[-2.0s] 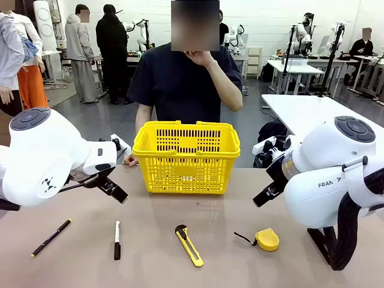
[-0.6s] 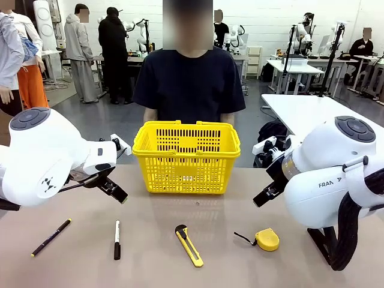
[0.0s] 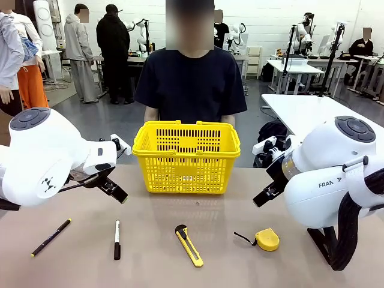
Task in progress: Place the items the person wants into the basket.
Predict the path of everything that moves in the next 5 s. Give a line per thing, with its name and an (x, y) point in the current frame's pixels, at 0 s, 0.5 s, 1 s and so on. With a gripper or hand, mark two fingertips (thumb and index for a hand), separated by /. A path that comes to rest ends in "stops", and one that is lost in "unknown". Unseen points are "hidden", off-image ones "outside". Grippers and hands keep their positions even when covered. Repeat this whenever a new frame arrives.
hand on the left: outside outside outside outside outside outside outside outside (139, 161)/(136, 163) (123, 122)/(118, 125) (118, 112)/(112, 122)
robot's left gripper: (124, 200)/(105, 187) (120, 185)/(101, 170) (107, 122)/(84, 103) (103, 109)/(80, 91) (105, 104)/(84, 91) (1, 75)/(12, 86) outside outside stops
robot's right gripper: (276, 190)/(256, 203) (277, 175)/(256, 189) (314, 116)/(287, 134) (317, 95)/(288, 115) (318, 96)/(292, 113) (378, 105)/(383, 103) outside outside stops

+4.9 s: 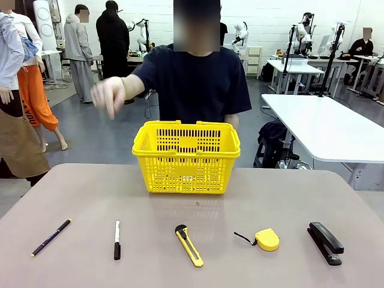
hand on the left: (118, 110)/(112, 118) (117, 123)/(111, 138) (117, 135)/(110, 157) (117, 139)/(110, 163) (117, 141)/(111, 164) (120, 138)/(114, 161) (124, 134)/(118, 157) (128, 130)/(121, 153) (129, 128)/(123, 150) stops
robot's left gripper: outside outside outside (0, 147)/outside (58, 192)/(29, 181) (96, 213)/(64, 203) (118, 225)/(89, 216) (117, 236)/(88, 228) (117, 236)/(89, 228) (120, 235)/(90, 229) (127, 235)/(96, 235)

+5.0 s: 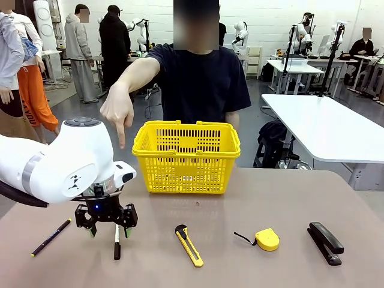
white marker with black cap: (118, 240) (118, 240) (116, 241) (111, 237) (97, 215) (86, 194) (84, 179) (93, 165) (107, 147) (151, 124) (169, 127)
hand on the left: (128, 126)/(122, 148) (129, 125)/(124, 148) (126, 120)/(120, 136) (119, 109)/(112, 112) outside outside outside outside outside outside outside
robot's left gripper: (127, 235)/(96, 235) (122, 241)/(103, 241) (121, 242)/(107, 242) (117, 244)/(113, 243) (107, 239)/(103, 239) (86, 193)/(81, 191) (85, 179)/(81, 177) (87, 179)/(82, 178) (94, 163)/(91, 161) (147, 127)/(147, 125) (172, 130)/(172, 128)

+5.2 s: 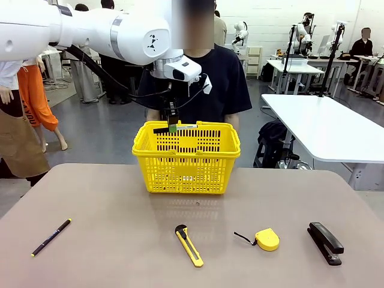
white marker with black cap: (176, 128) (177, 128) (173, 144) (174, 168) (175, 178) stops
robot's left gripper: (173, 131)/(172, 129) (174, 131)/(174, 129) (169, 142)/(169, 141) (171, 154)/(168, 148) (173, 153)/(168, 142) (173, 152)/(168, 142) (163, 130)/(159, 119) (95, 131)/(94, 113) (61, 167)/(60, 147) (67, 164)/(65, 146) (66, 163)/(63, 145)

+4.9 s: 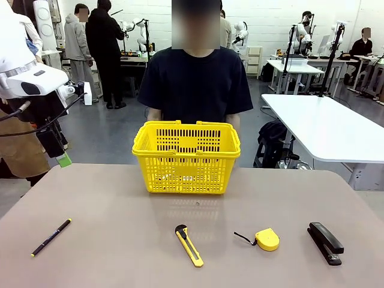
hand on the left: outside outside outside outside outside (104, 67)/(93, 59) (66, 112)/(56, 116) (64, 144)/(56, 163) (56, 148)/(44, 170) (55, 151)/(44, 173) (60, 151)/(50, 173)
robot's left gripper: (66, 165)/(64, 146) (14, 127)/(24, 108) outside outside outside outside outside outside outside outside (21, 173)/(18, 158)

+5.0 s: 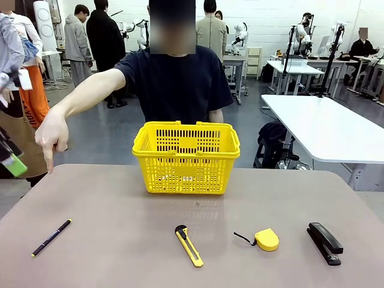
hand on the left: (60, 151)/(50, 173) (66, 141)/(57, 162) (70, 137)/(61, 158) (74, 136)/(67, 154) (79, 133)/(71, 151) (100, 142)/(95, 144) outside outside outside outside outside
robot's left gripper: (21, 173)/(18, 158) (38, 194)/(27, 174) (50, 205)/(36, 187) (53, 214)/(38, 198) (53, 212)/(39, 196) (64, 217)/(51, 200) (70, 233)/(55, 217) (68, 240)/(51, 226) (68, 237)/(49, 224) (64, 235)/(55, 230) (61, 234)/(58, 232)

